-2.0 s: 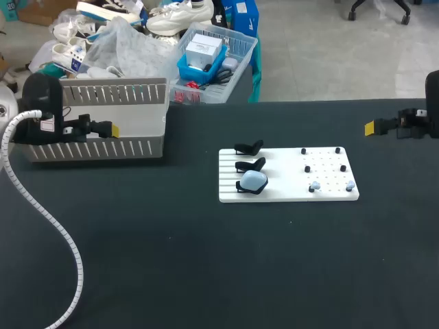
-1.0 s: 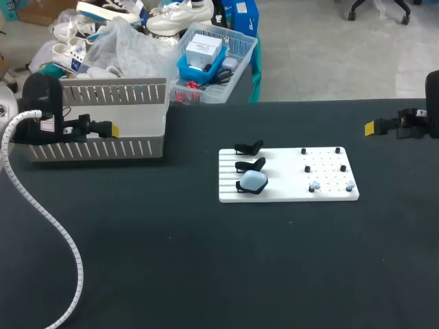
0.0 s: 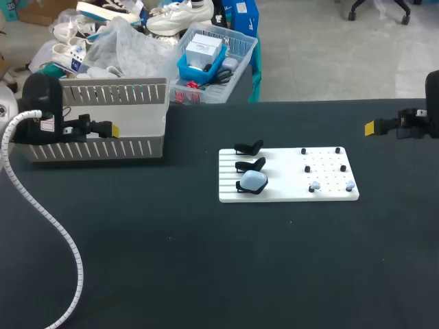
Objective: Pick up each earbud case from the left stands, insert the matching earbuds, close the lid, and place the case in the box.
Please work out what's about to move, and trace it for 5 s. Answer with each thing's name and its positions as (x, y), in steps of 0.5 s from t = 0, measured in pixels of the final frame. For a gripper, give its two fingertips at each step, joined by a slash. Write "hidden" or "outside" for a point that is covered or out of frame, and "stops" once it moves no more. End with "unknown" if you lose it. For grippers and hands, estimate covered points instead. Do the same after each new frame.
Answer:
robot's left gripper: (86, 138)/(118, 134) (92, 134)/(123, 137) (118, 125)/(141, 142) (152, 121)/(159, 147) (176, 132)/(178, 162) (202, 146)/(203, 177) (217, 154)/(220, 178) (225, 162)/(227, 181) (232, 171)/(234, 186) (240, 174)/(242, 188) (244, 175)/(246, 188)

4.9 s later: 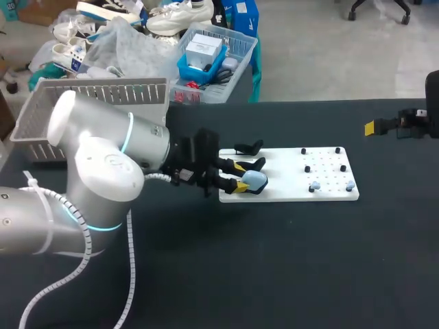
light blue earbud case: (253, 180) (253, 180) (253, 180) (251, 159) (258, 153) (266, 159) (269, 160) (269, 160) (272, 163) (276, 165) (281, 165)
robot's left gripper: (244, 175)/(246, 188) (245, 175)/(248, 188) (246, 177)/(248, 185) (244, 156)/(246, 163) (249, 148)/(251, 156) (260, 157)/(261, 167) (261, 158)/(263, 167) (261, 158)/(263, 168) (262, 158)/(264, 168) (269, 161)/(271, 170) (273, 162)/(275, 171)
robot's right gripper: (368, 132)/(397, 134) (368, 132)/(397, 134) (368, 132)/(397, 134) (368, 132)/(397, 134) (368, 132)/(397, 134) (368, 132)/(397, 134) (368, 132)/(397, 134) (368, 132)/(397, 134) (358, 140)/(387, 138) (345, 160)/(373, 152) (328, 172)/(356, 161)

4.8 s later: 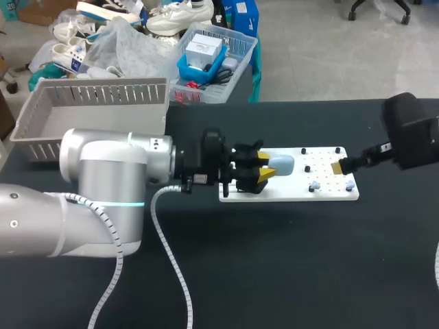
robot's right gripper: (335, 170)/(364, 159) (315, 177)/(344, 166) (296, 177)/(326, 165) (288, 175)/(319, 165) (285, 173)/(316, 163) (286, 171)/(317, 161) (286, 170)/(318, 161) (287, 162)/(319, 152) (297, 150)/(329, 140) (333, 170)/(367, 162) (350, 181)/(377, 174)

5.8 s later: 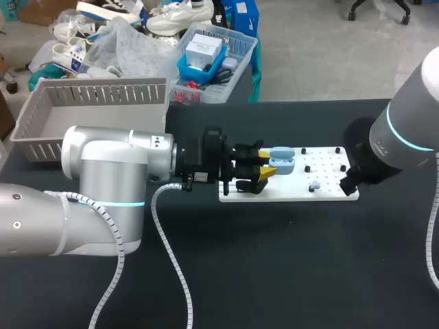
robot's right gripper: (348, 191)/(367, 181) (349, 190)/(366, 181) (349, 190)/(362, 182) (348, 190)/(360, 183) (349, 189)/(358, 184) (350, 188)/(356, 184) (343, 173)/(349, 169) (332, 155)/(338, 151) (317, 157)/(323, 153) (305, 156)/(311, 152) (304, 153)/(311, 150)

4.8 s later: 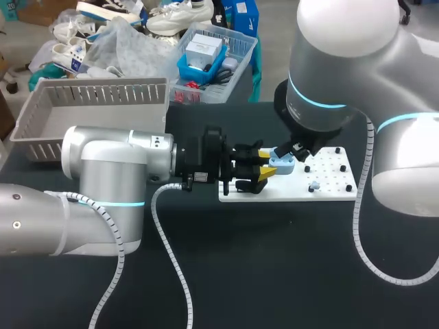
light blue earbud: hidden (303, 147) (300, 149) (300, 149) (299, 147) (293, 151) (289, 155) (290, 156) (290, 156) (289, 158) (288, 159)
robot's right gripper: (305, 156)/(311, 152) (301, 151)/(308, 149) (300, 154)/(307, 152) (300, 154)/(307, 152) (298, 151)/(306, 151) (290, 155)/(297, 155) (288, 158)/(296, 158) (291, 157)/(298, 157) (290, 158)/(297, 158) (290, 160)/(297, 160) (283, 161)/(300, 160)

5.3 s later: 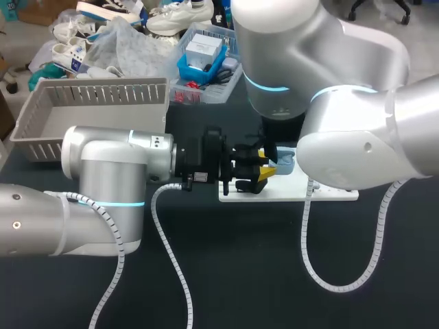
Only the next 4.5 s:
robot's right gripper: (279, 159)/(301, 159) (272, 157)/(308, 157) (279, 164)/(318, 164) (279, 165)/(326, 165) (285, 166)/(331, 166) (290, 163)/(337, 164) (292, 149)/(339, 153) (323, 156)/(368, 170) (332, 171)/(367, 185) (328, 171)/(362, 184)

